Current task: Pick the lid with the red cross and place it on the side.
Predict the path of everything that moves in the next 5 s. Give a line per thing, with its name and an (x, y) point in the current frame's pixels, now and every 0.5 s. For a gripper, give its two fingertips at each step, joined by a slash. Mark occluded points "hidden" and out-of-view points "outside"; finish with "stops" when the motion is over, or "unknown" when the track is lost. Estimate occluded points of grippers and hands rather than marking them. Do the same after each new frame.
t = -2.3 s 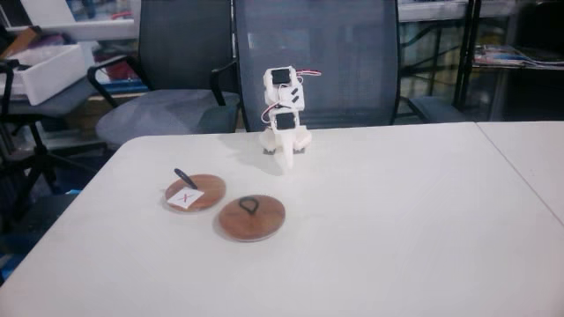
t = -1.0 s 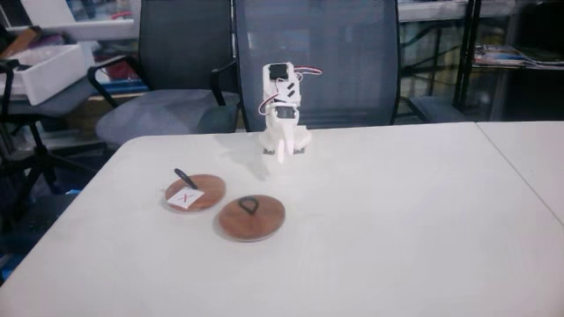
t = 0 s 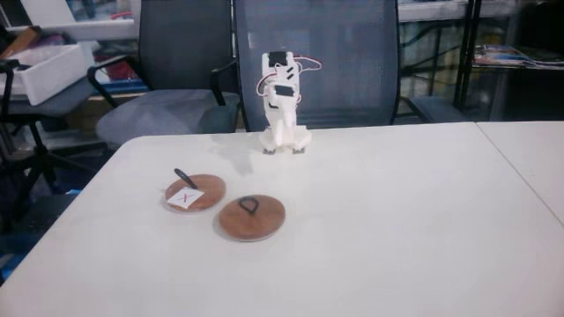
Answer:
white robot gripper: (279, 144)/(279, 147) (279, 137)/(279, 140) (276, 131)/(276, 135) (263, 127)/(265, 132) (229, 119)/(235, 129) (215, 120)/(225, 129) (209, 136)/(221, 138) (200, 148)/(216, 145) (187, 144)/(206, 142) (185, 147)/(206, 144) (180, 159)/(204, 151)

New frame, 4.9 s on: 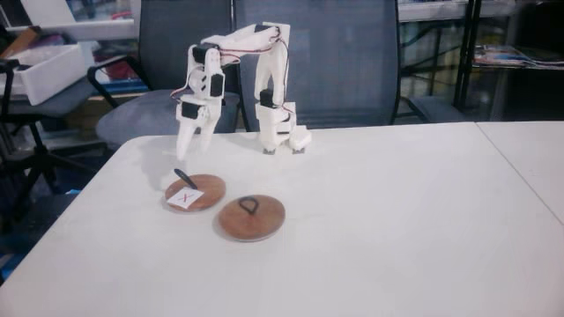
white robot gripper: (180, 159)/(204, 151) (182, 157)/(206, 148) (183, 154)/(208, 145) (181, 160)/(205, 149) (179, 166)/(203, 153) (170, 163)/(195, 152) (170, 169)/(195, 157) (172, 173)/(195, 161) (171, 176)/(194, 163) (167, 176)/(191, 163) (172, 180)/(195, 165)

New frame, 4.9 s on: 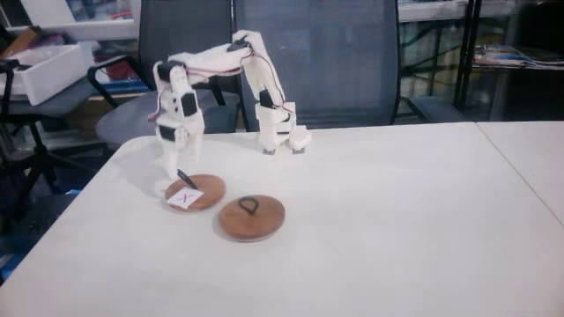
white robot gripper: (173, 180)/(196, 165) (170, 180)/(193, 165) (167, 180)/(192, 164) (170, 184)/(194, 168) (175, 182)/(194, 168) (176, 182)/(194, 168) (178, 183)/(194, 170) (180, 187)/(196, 173) (183, 185)/(196, 173) (185, 181)/(195, 172) (187, 176)/(194, 171)

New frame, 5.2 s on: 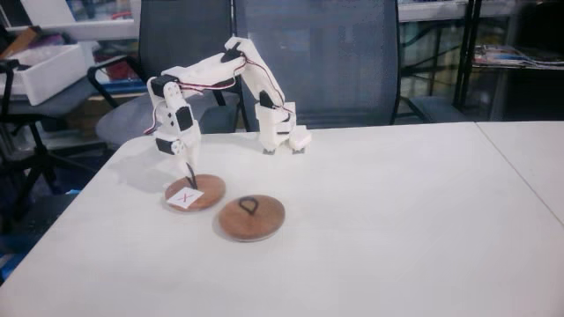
wooden lid with red cross: (196, 192) (196, 192) (196, 192) (184, 186) (180, 174) (181, 164) (167, 149) (156, 135) (161, 132) (170, 138) (171, 133)
white robot gripper: (188, 174)/(193, 171) (188, 174)/(193, 171) (187, 175)/(192, 172) (179, 165)/(184, 162) (176, 153)/(181, 149) (173, 142)/(179, 138) (160, 127)/(166, 124) (149, 114)/(154, 112) (153, 112)/(158, 110) (160, 118)/(166, 116) (162, 114)/(167, 113)

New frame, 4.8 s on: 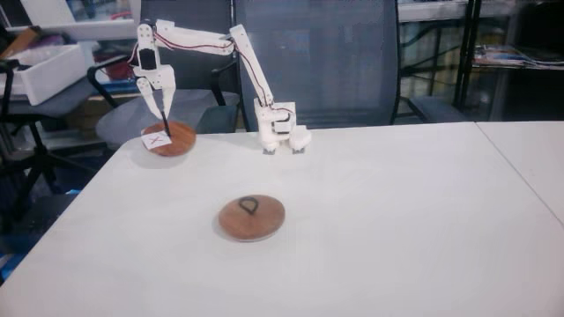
wooden lid with red cross: (169, 138) (171, 132) (171, 132) (167, 128) (183, 137) (225, 158) (264, 153) (323, 141) (367, 124) (372, 119) (379, 115)
white robot gripper: (160, 118)/(166, 116) (162, 113)/(167, 112) (162, 113)/(167, 112) (160, 107)/(166, 106) (179, 115)/(184, 112) (220, 138)/(225, 134) (261, 131)/(262, 128) (323, 116)/(320, 114) (369, 99)/(362, 97) (375, 94)/(369, 92) (382, 90)/(376, 89)

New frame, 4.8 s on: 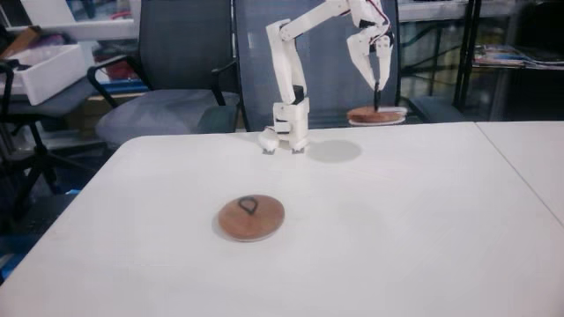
wooden lid with red cross: (377, 115) (382, 115) (389, 127) (388, 136) (389, 147) (391, 157) (391, 164) (391, 171) stops
white robot gripper: (381, 90)/(375, 89) (385, 89)/(379, 88) (392, 101)/(386, 100) (391, 111)/(386, 109) (393, 122)/(387, 120) (395, 134)/(389, 131) (394, 145)/(388, 141) (394, 156)/(388, 151) (396, 156)/(388, 151) (404, 155)/(387, 151) (407, 154)/(387, 151)

